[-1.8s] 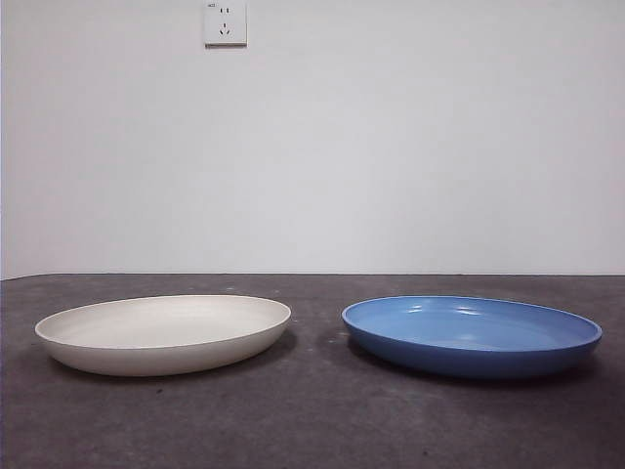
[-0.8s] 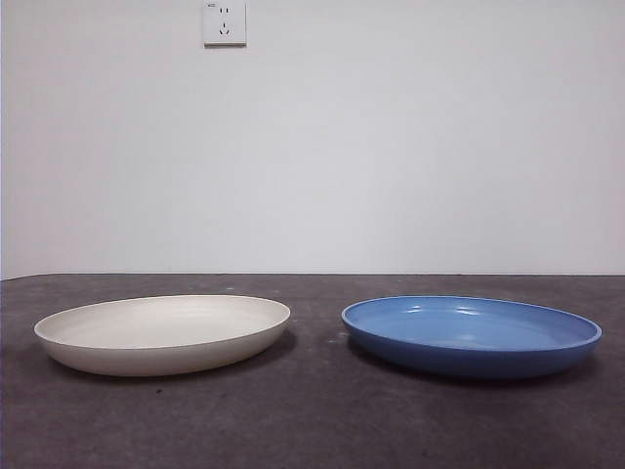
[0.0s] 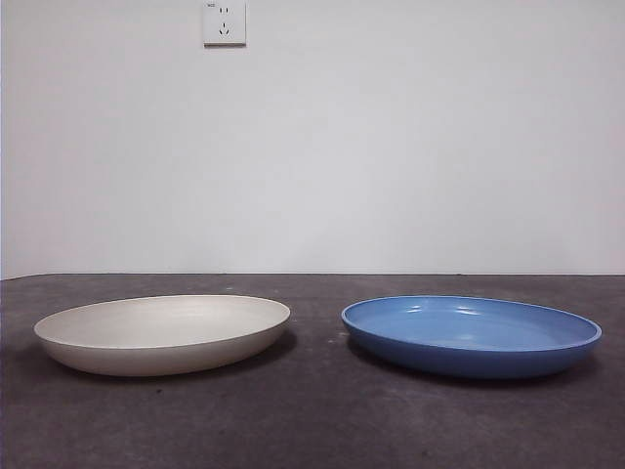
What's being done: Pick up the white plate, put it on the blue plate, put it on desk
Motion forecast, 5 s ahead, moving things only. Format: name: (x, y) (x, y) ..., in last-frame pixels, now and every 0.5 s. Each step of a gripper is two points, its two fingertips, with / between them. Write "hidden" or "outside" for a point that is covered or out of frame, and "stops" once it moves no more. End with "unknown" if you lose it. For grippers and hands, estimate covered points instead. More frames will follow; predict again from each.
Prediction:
white plate: (162, 334) (162, 334) (162, 334) (162, 334) (162, 334) (162, 334) (162, 334) (162, 334) (163, 332) (188, 270) (272, 200)
left gripper: outside outside outside outside (19, 219)/(101, 198) (35, 293)/(115, 281) (29, 325)/(103, 318) (44, 330)/(79, 329) (58, 321)/(70, 325) (89, 255)/(99, 260) (170, 192)/(178, 196)

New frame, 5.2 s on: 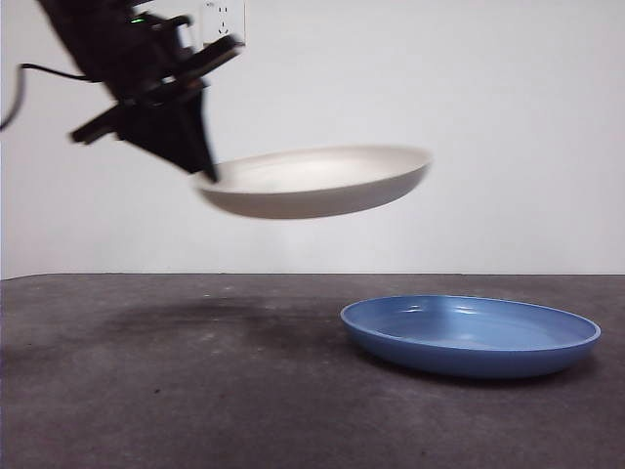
white plate: (312, 182) (402, 241) (462, 283) (466, 311) (465, 317) stops
left gripper: (207, 178)/(215, 182) (288, 231)/(296, 234) (342, 268)/(349, 271) (337, 292)/(365, 289) (315, 260)/(372, 245) (289, 168)/(345, 145) (220, 75)/(276, 45) (163, 71)/(192, 1) stops
right gripper: outside outside outside outside outside outside outside outside outside (585, 218)/(623, 236) (549, 306)/(621, 318)

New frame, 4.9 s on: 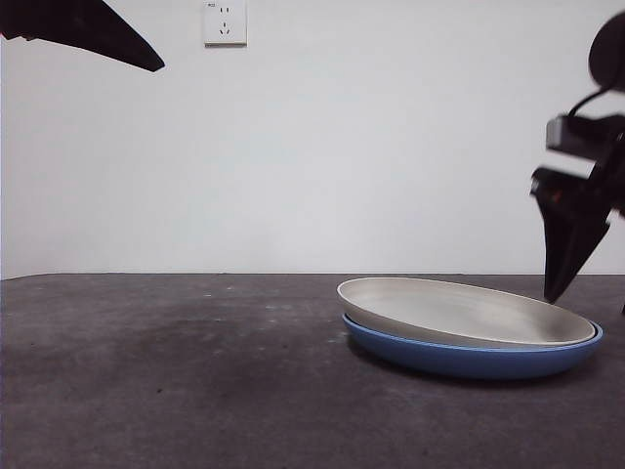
white plate: (466, 317) (466, 317) (463, 318) (464, 299) (448, 257) (368, 233) (315, 264) (313, 308) (314, 311) stops
blue plate: (473, 338) (473, 338) (470, 338) (471, 317) (456, 275) (375, 251) (322, 280) (319, 324) (320, 327) stops
right gripper: (549, 301)/(623, 314) (548, 339)/(600, 350) (555, 336)/(577, 340) (557, 288)/(571, 290) (543, 247)/(557, 251) (466, 231)/(477, 235) (413, 262)/(424, 266) (409, 307)/(426, 310) (399, 300)/(436, 310) (401, 247)/(455, 271) (452, 150)/(505, 182)

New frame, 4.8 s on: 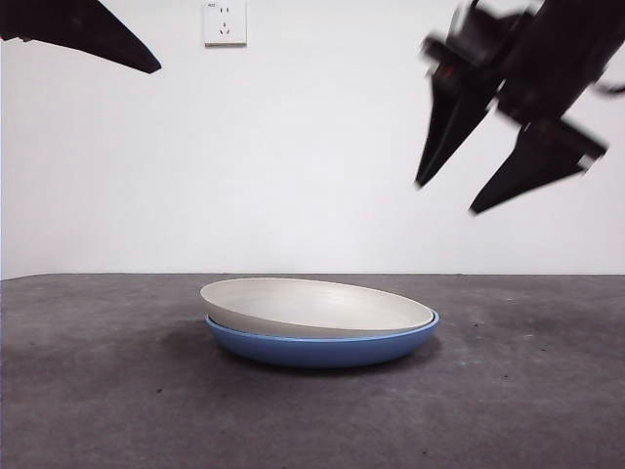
left gripper: (159, 68)/(187, 0) (159, 68)/(187, 0) (159, 68)/(187, 0) (168, 46)/(184, 10) (174, 32)/(182, 17) (174, 23)/(180, 14) outside outside outside outside outside
right gripper: (419, 187)/(473, 212) (508, 87)/(562, 131) (560, 20)/(607, 77) (581, 18)/(604, 48) (584, 27)/(594, 37) (581, 27)/(588, 34) stops

